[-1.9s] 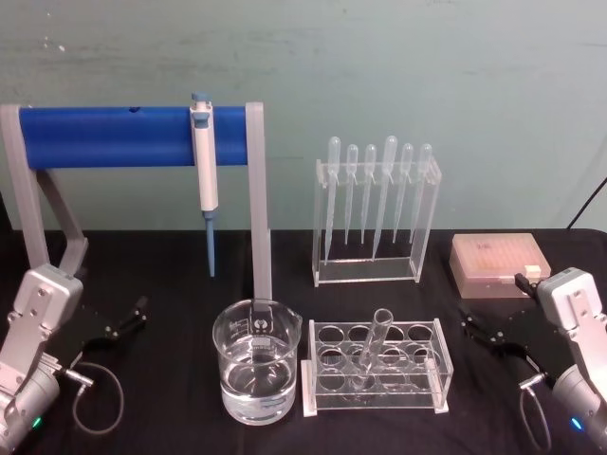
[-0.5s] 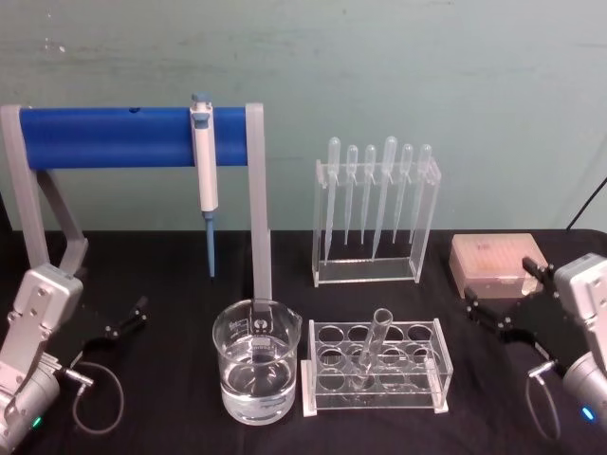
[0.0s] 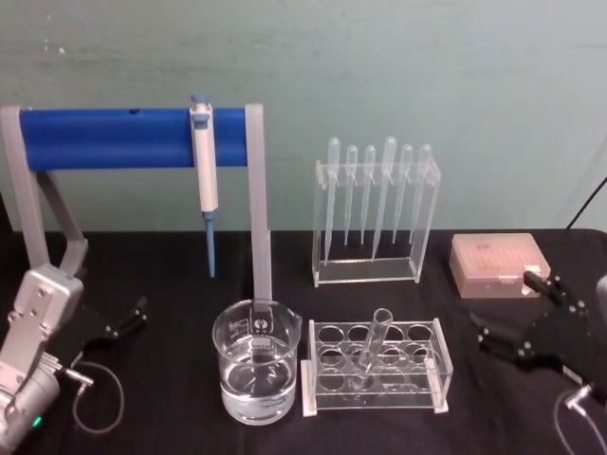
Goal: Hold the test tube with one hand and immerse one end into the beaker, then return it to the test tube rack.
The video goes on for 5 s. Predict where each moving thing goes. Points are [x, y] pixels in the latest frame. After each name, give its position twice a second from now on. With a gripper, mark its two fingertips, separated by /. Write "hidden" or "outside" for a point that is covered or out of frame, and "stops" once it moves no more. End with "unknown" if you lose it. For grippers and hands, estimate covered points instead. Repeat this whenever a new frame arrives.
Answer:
glass test tube: [371, 351] [371, 351] [371, 351] [371, 351] [371, 351] [374, 349] [379, 335] [386, 303] [390, 283] [382, 264] [349, 246]
robot's right gripper: [474, 321]/[525, 280] [419, 371]/[464, 316] [376, 356]/[425, 305] [358, 343]/[407, 298] [345, 340]/[387, 302] [363, 325]/[383, 307] [373, 312]/[385, 301] [384, 266]/[396, 255] [385, 243]/[397, 234] [380, 219]/[391, 209] [341, 200]/[352, 190]

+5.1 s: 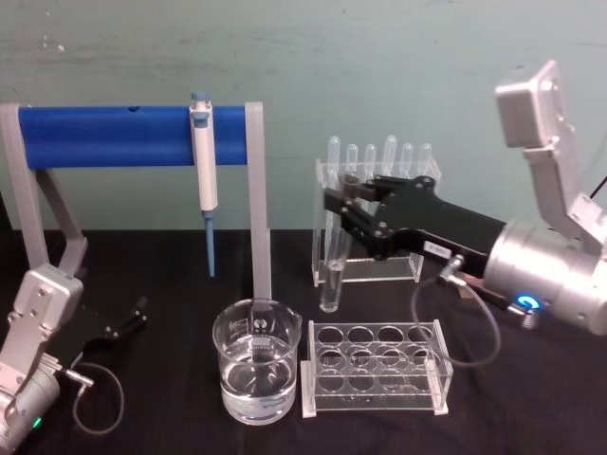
glass test tube: [340, 244] [285, 244] [258, 270] [259, 292] [260, 313] [261, 330] stops
robot's right gripper: [329, 198]/[340, 187] [271, 199]/[283, 188] [243, 231]/[254, 219] [241, 265]/[251, 253] [242, 285]/[252, 273] [246, 299]/[256, 287] stops

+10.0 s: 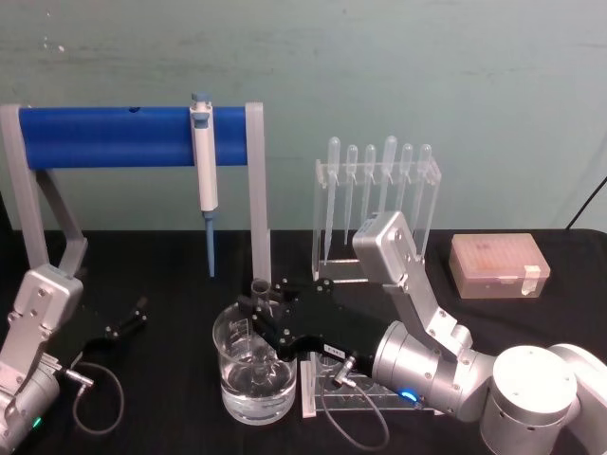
glass test tube: [260, 334] [260, 334] [260, 334] [260, 334] [260, 334] [260, 334] [263, 324] [280, 276] [296, 227] [383, 238] [389, 271]
robot's right gripper: [245, 302]/[255, 290] [245, 302]/[255, 290] [245, 302]/[255, 290] [245, 302]/[255, 290] [245, 302]/[255, 290] [245, 302]/[255, 290] [244, 301]/[254, 289] [247, 255]/[258, 243] [281, 184]/[293, 173] [382, 196]/[394, 187] [381, 227]/[394, 218]

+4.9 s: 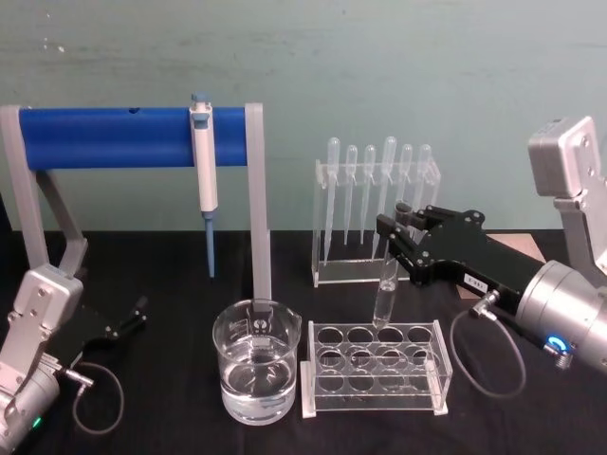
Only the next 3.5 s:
glass test tube: [392, 266] [377, 288] [370, 301] [369, 312] [370, 325] [367, 334] [359, 337] [352, 339]
robot's right gripper: [384, 222]/[396, 213] [367, 244]/[379, 235] [360, 257]/[372, 247] [359, 272]/[371, 262] [360, 286]/[372, 277] [357, 301]/[368, 291] [349, 288]/[378, 261] [429, 258]/[487, 230]

